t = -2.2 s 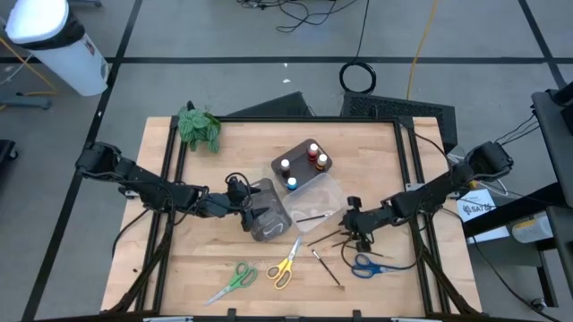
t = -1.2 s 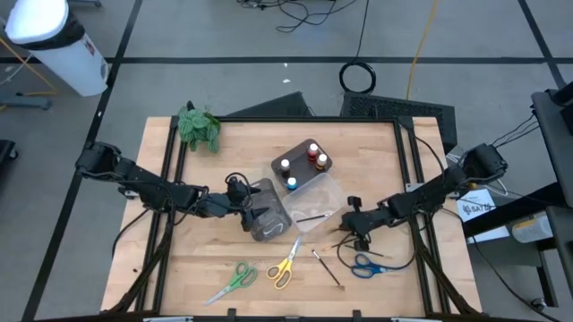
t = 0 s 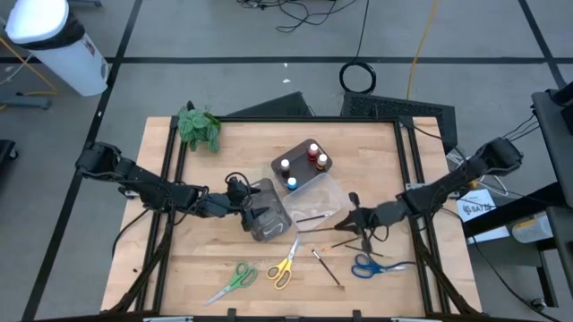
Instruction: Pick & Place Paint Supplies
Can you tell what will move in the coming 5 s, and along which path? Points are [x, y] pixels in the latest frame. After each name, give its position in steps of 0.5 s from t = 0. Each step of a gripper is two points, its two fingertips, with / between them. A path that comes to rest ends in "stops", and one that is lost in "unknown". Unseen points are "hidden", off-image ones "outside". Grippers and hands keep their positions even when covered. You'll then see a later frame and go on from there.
clear plastic container: [314, 202] [314, 202] [314, 202] [315, 202] [316, 201] [318, 200] [321, 199] [321, 197] [323, 196] stops
thin dark paintbrush: [319, 230] [315, 223] [312, 216] [311, 213] [313, 212] [316, 208] [318, 208] stops
robot's left gripper: [262, 190]/[269, 208] [262, 190]/[269, 208] [263, 190]/[271, 207] [262, 213]/[265, 231] [253, 239]/[253, 261] [256, 234]/[259, 254] [259, 225]/[263, 245] stops
robot's right gripper: [333, 228]/[333, 228] [326, 201]/[326, 201] [325, 200]/[326, 195] [329, 230]/[326, 222] [336, 241]/[333, 233] [338, 240]/[336, 233] [340, 226]/[340, 219] [337, 217]/[338, 211] [338, 228]/[337, 221] [345, 240]/[343, 233] [354, 255]/[352, 249]

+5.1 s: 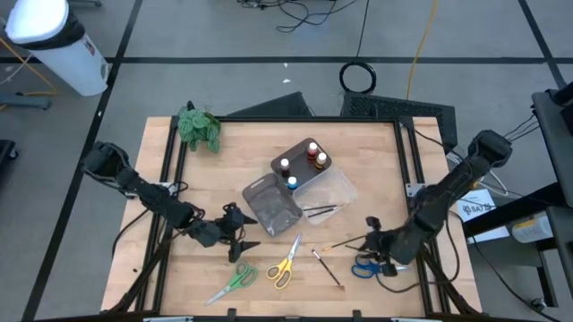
orange-tipped paintbrush: [346, 242] [346, 242] [346, 242] [346, 242] [346, 242] [346, 242] [348, 225] [350, 214] stops
slim brown paintbrush: [364, 250] [362, 246] [361, 242] [360, 240] [360, 240] [359, 241] [358, 238] [350, 235] [334, 217] [320, 195] [317, 195]
robot's right gripper: [360, 258]/[359, 253] [382, 265]/[382, 265] [369, 250]/[369, 250] [359, 246]/[359, 241] [376, 239]/[375, 230] [380, 236]/[379, 231] [385, 230]/[385, 229] [368, 237]/[368, 237] [349, 223]/[349, 223] [341, 193]/[341, 193] [337, 192]/[337, 190]

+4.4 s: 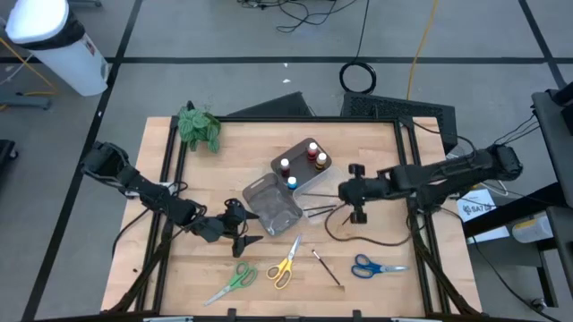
slim brown paintbrush: [321, 195] [318, 195] [315, 195] [313, 192] [312, 193] [309, 196] stops
robot's right gripper: [339, 196]/[339, 196] [338, 192]/[338, 191] [337, 200]/[337, 192] [339, 231]/[336, 223] [345, 228]/[343, 220] [347, 229]/[345, 222] [354, 239]/[351, 232] [357, 236]/[357, 236] [357, 233]/[357, 232] [344, 231]/[344, 231] [325, 217]/[325, 217]

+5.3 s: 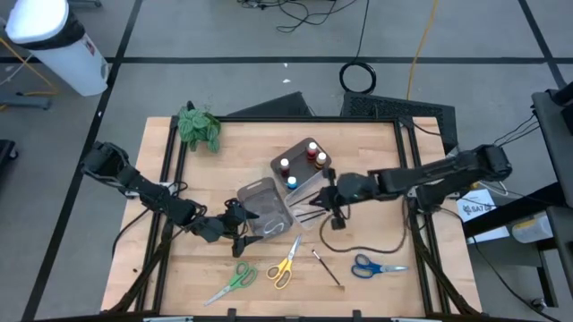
paintbrush with silver ferrule: [326, 267] [326, 267] [326, 267] [326, 267] [326, 267] [326, 267] [327, 266] [328, 266] [325, 240] [326, 205] [331, 199]
robot's left gripper: [260, 218]/[263, 238] [260, 217]/[263, 238] [251, 233]/[249, 255] [245, 216]/[251, 235] [250, 205]/[258, 222] [252, 206]/[260, 223] [253, 209]/[260, 226] stops
robot's right gripper: [308, 202]/[308, 202] [306, 200]/[306, 197] [312, 220]/[310, 211] [329, 268]/[324, 259] [328, 278]/[325, 269] [315, 264]/[317, 256] [318, 260]/[318, 257] [318, 261]/[318, 261] [314, 251]/[314, 251] [314, 199]/[314, 199] [316, 202]/[316, 194]

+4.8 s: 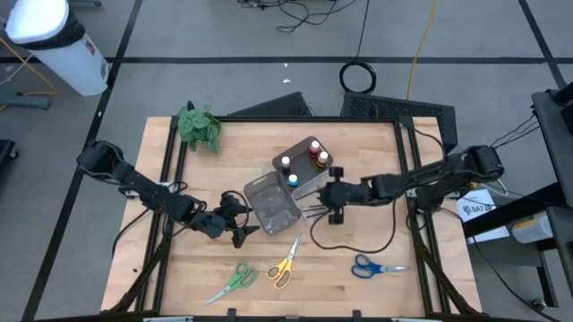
blue-handled scissors: [375, 267] [375, 267] [375, 267] [374, 267] [352, 259] stops
robot's left gripper: [254, 211]/[260, 228] [254, 211]/[260, 228] [254, 211]/[260, 228] [254, 211]/[260, 228] [254, 211]/[260, 228] [262, 208]/[268, 223] [266, 221]/[267, 241] [298, 246]/[300, 274] [308, 244]/[313, 268] [316, 251]/[319, 275] [330, 256]/[327, 277]
robot's right gripper: [315, 195]/[316, 191] [333, 241]/[331, 232] [375, 274]/[375, 273] [385, 273]/[385, 273] [354, 266]/[354, 266] [370, 258]/[370, 258] [375, 257]/[375, 257] stops

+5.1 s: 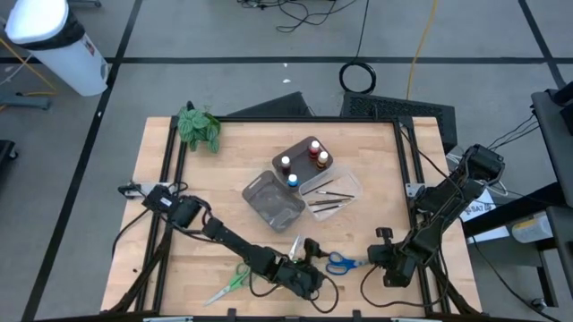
blue-handled scissors: [350, 263] [350, 262] [350, 260] [348, 259] [347, 257] [346, 263] [316, 244] [289, 221] [276, 205] [272, 201] [270, 202]
robot's left gripper: [331, 254]/[327, 275] [335, 262]/[330, 283] [337, 245]/[333, 265] [337, 250]/[333, 264] [331, 260]/[331, 262] [334, 267]/[334, 269] [312, 259]/[312, 261] [263, 218]/[263, 220] [260, 210]/[260, 212] [264, 198]/[262, 210] [246, 222]/[247, 237]
robot's right gripper: [377, 255]/[377, 255] [377, 255]/[377, 255] [375, 259]/[375, 259] [373, 259]/[373, 259] [371, 259]/[371, 259] [365, 256]/[365, 256] [358, 239]/[358, 239] [352, 236]/[352, 236] [348, 230]/[348, 230] stops

